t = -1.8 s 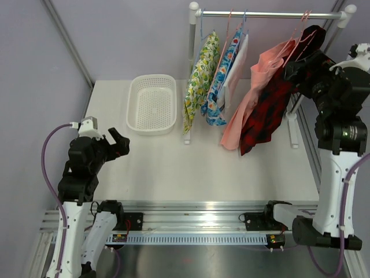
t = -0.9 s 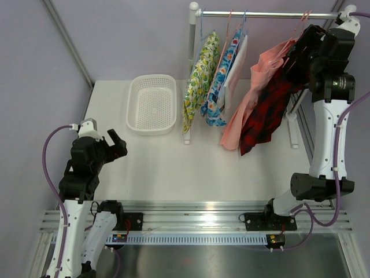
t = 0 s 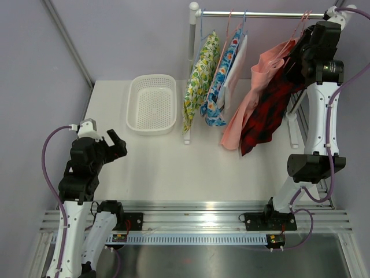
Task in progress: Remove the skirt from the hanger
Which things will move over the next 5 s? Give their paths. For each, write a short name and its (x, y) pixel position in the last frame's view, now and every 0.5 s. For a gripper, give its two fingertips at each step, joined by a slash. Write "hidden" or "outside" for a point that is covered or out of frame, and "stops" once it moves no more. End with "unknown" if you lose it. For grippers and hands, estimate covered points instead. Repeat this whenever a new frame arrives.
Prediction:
red plaid skirt: (276, 97) (280, 103) (290, 120) (286, 139) (278, 146) (281, 145) (283, 145) (279, 158) (264, 158) (244, 171) (207, 183)
salmon pink skirt: (257, 92) (261, 96) (269, 112) (271, 109) (267, 97) (267, 97) (266, 97) (272, 100) (276, 94) stops
white skirt: (233, 75) (233, 77) (236, 82) (237, 81) (235, 78) (236, 78) stops
blue floral skirt: (221, 82) (220, 83) (224, 89) (225, 87) (223, 83) (223, 84) (224, 85) stops
pink wire hanger: (294, 55) (299, 57) (310, 62) (314, 79) (312, 91) (312, 92) (312, 92) (304, 119) (320, 122) (334, 113) (334, 90)
pink wire hanger: (283, 55) (285, 59) (288, 67) (288, 68) (286, 67) (286, 67) (286, 67) (292, 69) stops
white clothes rack: (259, 59) (259, 62) (262, 66) stops
robot's left gripper: (104, 149)/(124, 142) (104, 148)/(124, 142) (107, 121)/(129, 120) (211, 132)/(226, 150) (261, 144)/(279, 166) (276, 168)/(295, 193) (282, 168)/(283, 169) (263, 221)/(263, 221) (257, 207)/(257, 208) (246, 157)/(247, 157) (167, 168)/(167, 168)
robot's right gripper: (292, 50)/(297, 52) (294, 52)/(294, 52) (317, 56)/(317, 56) (307, 80)/(307, 80) (310, 88)/(310, 88) (304, 87)/(304, 87) (306, 89)/(306, 89) (312, 91)/(312, 91) (312, 95)/(312, 95) (353, 103)/(353, 103) (325, 53)/(325, 53)

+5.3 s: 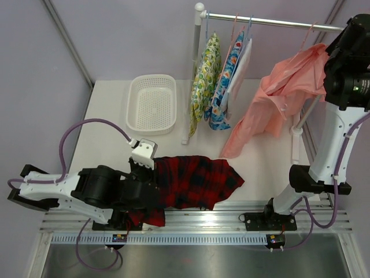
red plaid skirt: (183, 185) (169, 173) (143, 119) (153, 93) (160, 95) (165, 97) stops
salmon pink skirt: (277, 96) (276, 92) (274, 103) (279, 100) (277, 104) (275, 107) (273, 108) (273, 103) (271, 100) (273, 105) (273, 105)
white skirt: (236, 79) (238, 80) (235, 81) (239, 80) (238, 81) (238, 81) (237, 81) (237, 80) (241, 75) (247, 66) (246, 72)
blue floral skirt: (224, 86) (225, 85) (223, 88) (227, 86) (226, 87) (225, 88) (224, 86) (224, 85) (225, 83) (224, 81) (220, 77)
pink wire hanger: (331, 78) (317, 71) (315, 76) (312, 76) (311, 78) (310, 80) (311, 78) (313, 75) stops
pink wire hanger: (293, 67) (291, 67) (293, 69) (293, 69) (293, 70) (293, 71) (293, 69) (293, 64) (295, 58) (301, 52) (294, 61)
blue wire hanger: (239, 60) (240, 60) (238, 61) (240, 61) (240, 61) (240, 61) (240, 61) (240, 60) (245, 57) (253, 54) (253, 55)
robot's left gripper: (160, 166)/(160, 166) (147, 146)/(148, 146) (129, 78)/(130, 78) (130, 29)/(130, 29) (145, 75)/(165, 74) (117, 99)/(140, 96) (114, 145)/(136, 142) (133, 142)/(154, 144) (198, 111)/(217, 122) (257, 106)/(272, 115) (240, 117)/(255, 118)
robot's right gripper: (347, 40)/(347, 40) (322, 61)/(322, 61) (313, 66)/(337, 82) (312, 85)/(334, 102) (312, 76)/(337, 91) (291, 59)/(314, 72) (285, 74)/(299, 81) (284, 74)/(284, 74) (287, 61)/(287, 61) (292, 64)/(292, 64) (281, 78)/(281, 78)

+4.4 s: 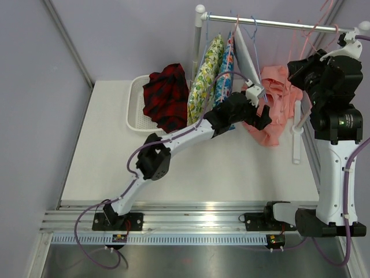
salmon pink skirt: (273, 105) (273, 105) (273, 105) (268, 110) (261, 117) (247, 131) (210, 162) (173, 164) (162, 129) (159, 136) (159, 136)
white skirt: (247, 65) (247, 71) (246, 79) (245, 86) (244, 90) (246, 91) (249, 79) (246, 78) (245, 79) (243, 80) (242, 77)
blue floral skirt: (224, 81) (220, 78) (218, 78) (213, 83) (206, 87) (207, 90) (223, 86) (226, 81) (232, 80) (228, 86) (228, 85)
lemon print skirt: (204, 81) (203, 81) (200, 84) (196, 85) (195, 83) (197, 82) (203, 82) (205, 81) (208, 86) (207, 89) (207, 85)
pink wire hanger: (313, 74) (313, 74) (313, 74) (314, 75) (314, 75) (314, 74) (315, 72) (317, 69) (321, 65) (323, 66) (321, 62)
pink wire hanger: (302, 51) (295, 60) (291, 66) (292, 66) (291, 66) (290, 65) (291, 59) (292, 53) (282, 56) (285, 58) (287, 58)
pink wire hanger: (229, 57) (225, 56) (220, 56) (216, 57) (212, 57) (214, 58) (227, 58) (229, 57) stops
blue wire hanger: (205, 57) (204, 56) (200, 55) (197, 54) (196, 54) (197, 54) (204, 55) (210, 56) stops
robot's left gripper: (255, 109)/(270, 119) (240, 114)/(256, 116) (243, 126)/(257, 124) (247, 126)/(251, 125) (246, 128)/(246, 128) (225, 142)/(225, 142) (180, 117)/(180, 117) (143, 72)/(143, 72) (124, 13)/(124, 13) (154, 69)/(169, 67) (128, 39)/(151, 37)
robot's right gripper: (292, 64)/(292, 64) (282, 77)/(282, 77) (282, 80)/(282, 80) (282, 80)/(282, 80) (280, 82)/(280, 82) (281, 80)/(281, 80) (281, 72)/(281, 72) (284, 56)/(284, 56) (274, 66)/(274, 66) (267, 67)/(279, 75) (266, 75)/(284, 87)

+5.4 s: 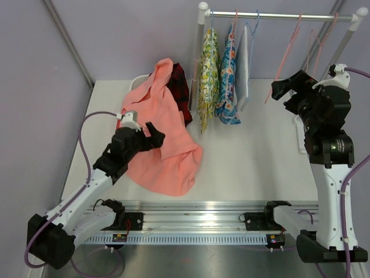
salmon pink skirt: (159, 136) (159, 135) (160, 121) (157, 72) (157, 98) (157, 105) stops
white skirt: (242, 71) (240, 81) (242, 79) (240, 78) (242, 80) (241, 79) (243, 77) (239, 81) (243, 90) (261, 96) (261, 100)
blue floral skirt: (228, 80) (224, 87) (225, 86) (224, 83) (225, 85) (224, 84) (226, 86) (223, 85) (227, 87) (233, 94) (234, 79)
lemon print skirt: (209, 79) (206, 85) (208, 83) (206, 80) (207, 83) (206, 83) (208, 83) (206, 83) (208, 84) (213, 90) (212, 87)
pink wire hanger: (317, 58) (312, 60) (313, 60) (305, 58) (307, 60) (309, 60) (310, 61) (313, 61) (314, 65) (330, 78) (332, 75)
pink wire hanger: (284, 57) (283, 58) (285, 58) (282, 57) (283, 58) (282, 58) (281, 58) (280, 59) (280, 62) (296, 72) (294, 67)
blue wire hanger: (249, 54) (247, 58) (246, 58) (244, 57) (245, 58) (245, 58) (246, 58) (245, 59) (251, 62) (270, 70) (269, 80)
pink wire hanger: (231, 55) (228, 58) (228, 58) (227, 57) (228, 58) (227, 58) (229, 58) (228, 58) (229, 60) (235, 63) (239, 60)
blue wire hanger: (212, 54) (209, 57) (208, 57) (207, 55) (207, 56) (207, 57) (209, 57) (209, 57) (209, 59) (216, 61) (218, 60)
white clothes rack: (266, 61) (266, 62) (266, 62) (266, 61) (266, 62) (266, 62) (266, 62) (266, 62) (266, 64) (271, 72) (271, 72)
robot's left gripper: (146, 137)/(163, 133) (158, 135)/(171, 130) (164, 111)/(164, 111) (136, 5)/(136, 4) (151, 81)/(161, 78) (133, 80)/(153, 75) (125, 148)/(145, 145) (126, 152)/(146, 150) (136, 144)/(156, 144) (216, 112)/(232, 124) (250, 140)/(264, 157)
robot's right gripper: (274, 83)/(294, 95) (275, 95)/(295, 106) (276, 99)/(297, 109) (272, 103)/(292, 113) (273, 103)/(293, 112) (269, 76)/(288, 81) (249, 57)/(262, 64) (233, 55)/(240, 58) (245, 60)/(245, 60) (261, 65)/(261, 65) (260, 74)/(260, 74)

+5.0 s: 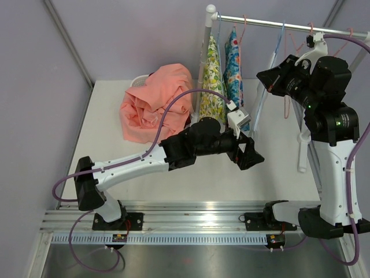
white skirt: (261, 100) (262, 100) (266, 104) (214, 116) (161, 81) (154, 82) (156, 101) (158, 105) stops
blue floral skirt: (234, 79) (232, 85) (236, 87) (231, 82) (233, 86) (232, 91) stops
pink wire hanger: (332, 75) (320, 78) (326, 78) (327, 78) (327, 78) (328, 78) (330, 77) (333, 76) (330, 74) stops
blue wire hanger: (269, 80) (273, 80) (279, 85) (279, 82) (280, 86) (278, 85) (271, 74) (273, 60) (262, 66) (266, 68) (270, 68)
blue wire hanger: (218, 60) (220, 61) (220, 61) (217, 60) (211, 58) (208, 58) (209, 58) (210, 58) (213, 58) (214, 59) (216, 60)
robot's left gripper: (250, 140)/(264, 157) (246, 140)/(255, 150) (247, 141)/(247, 141) (153, 106)/(153, 106) (149, 51)/(149, 51) (153, 89)/(154, 89) (126, 114)/(147, 111) (111, 143)/(133, 141) (114, 147)/(136, 145) (112, 149)/(133, 147) (110, 150)/(132, 148)
robot's right gripper: (260, 74)/(260, 74) (264, 76)/(264, 76) (270, 84)/(270, 84) (271, 90)/(271, 90) (273, 94)/(273, 94) (271, 96)/(271, 96) (264, 79)/(264, 79) (267, 61)/(267, 61) (258, 66)/(258, 66) (258, 66)/(281, 73) (257, 54)/(278, 61)

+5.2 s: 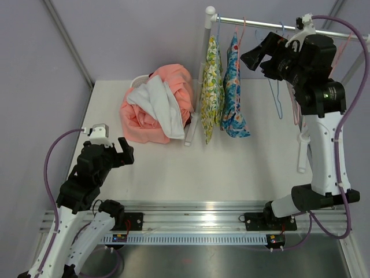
blue floral skirt: (234, 90) (235, 89) (239, 90) (246, 93) (252, 103) (255, 114) (224, 124) (150, 127) (135, 106) (158, 105) (162, 105)
pink wire hanger: (328, 76) (326, 76) (327, 74) (329, 74) (332, 75) (333, 75) (333, 76) (333, 76) (337, 76) (340, 75) (339, 74)
pink wire hanger: (239, 64) (240, 63) (244, 63) (254, 63) (265, 71) (272, 83) (276, 84) (278, 81) (270, 81) (260, 66) (256, 46)
robot's left gripper: (110, 150)/(132, 147) (110, 150)/(132, 147) (110, 150)/(132, 148) (131, 121)/(152, 123) (220, 132)/(235, 149) (240, 138)/(250, 148) (202, 131)/(202, 131) (129, 92)/(129, 92) (138, 56)/(138, 56) (144, 92)/(161, 88) (110, 95)/(132, 94)
robot's right gripper: (243, 57)/(261, 64) (235, 68)/(248, 73) (236, 71)/(236, 71) (248, 70)/(248, 70) (256, 84)/(256, 84) (260, 99)/(260, 99) (262, 104)/(262, 104) (266, 104)/(266, 104) (258, 106)/(258, 106) (250, 77)/(250, 77) (246, 69)/(246, 69)

